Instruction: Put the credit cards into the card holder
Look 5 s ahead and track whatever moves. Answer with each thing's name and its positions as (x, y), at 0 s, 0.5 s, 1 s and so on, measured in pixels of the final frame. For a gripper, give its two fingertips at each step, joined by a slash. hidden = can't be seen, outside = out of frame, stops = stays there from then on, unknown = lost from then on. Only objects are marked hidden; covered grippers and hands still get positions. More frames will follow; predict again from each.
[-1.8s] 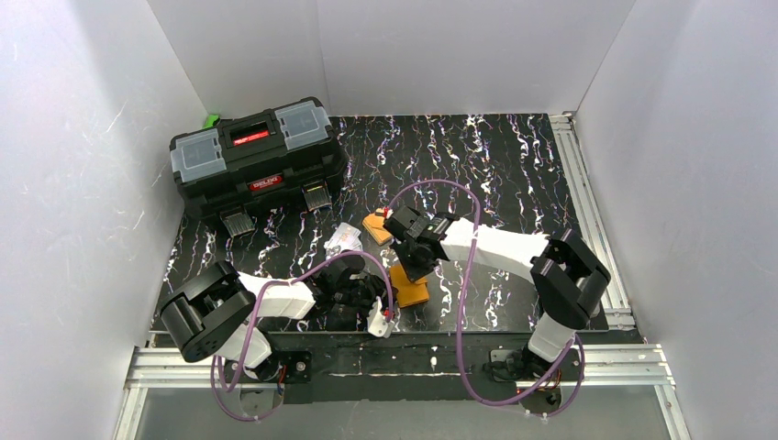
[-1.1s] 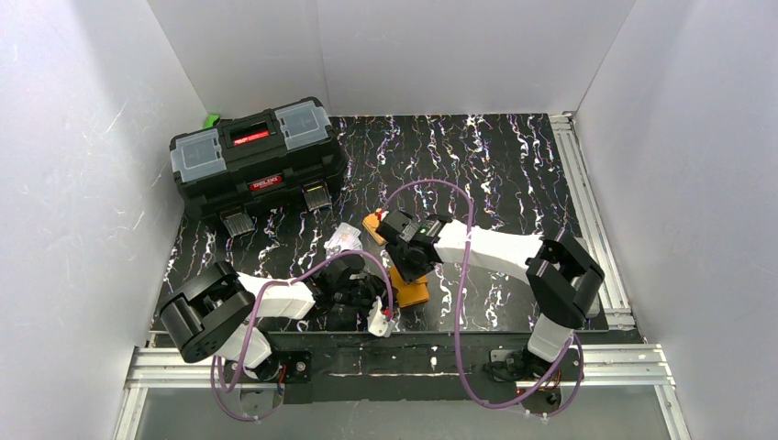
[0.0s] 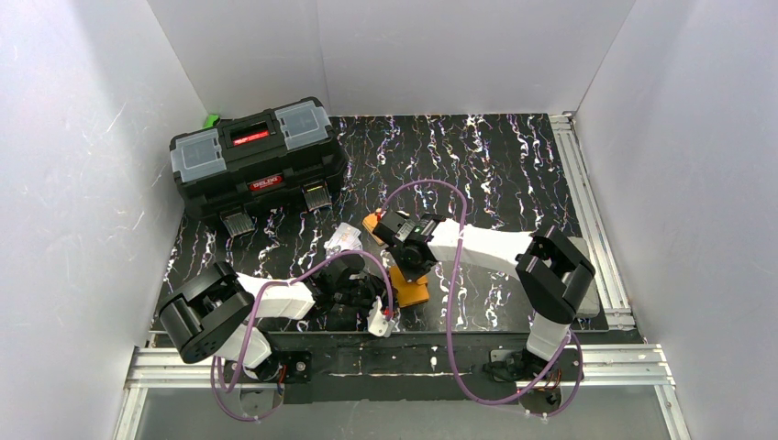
robot's right gripper: (415, 278)/(415, 278) (413, 278)/(413, 278) (412, 278)/(412, 278) (412, 280)/(412, 280) (411, 280)/(411, 280) (410, 280)/(410, 280) (407, 281)/(407, 281) (407, 281)/(407, 281) (409, 283)/(409, 283) (407, 284)/(407, 284) (391, 279)/(391, 279)

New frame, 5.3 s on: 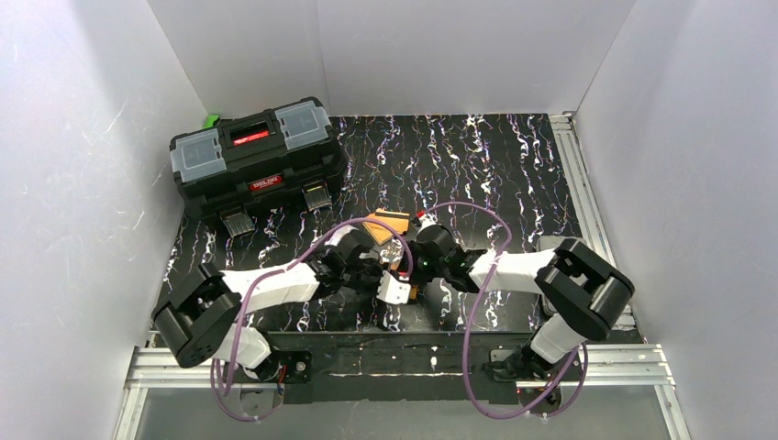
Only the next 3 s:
orange card holder: (407, 283) (421, 287) (434, 290) (433, 290) (431, 290) (425, 285) (421, 281)
robot's left gripper: (394, 283)/(393, 285) (381, 275)/(380, 278) (398, 288)/(397, 291) (413, 295)/(411, 299) (414, 292)/(413, 294) (402, 272)/(401, 275) (404, 285)/(403, 288)
robot's right gripper: (395, 281)/(396, 281) (412, 286)/(424, 286) (428, 272)/(445, 271) (446, 284)/(459, 285) (446, 290)/(453, 290) (439, 291)/(452, 292) (425, 272)/(441, 272)

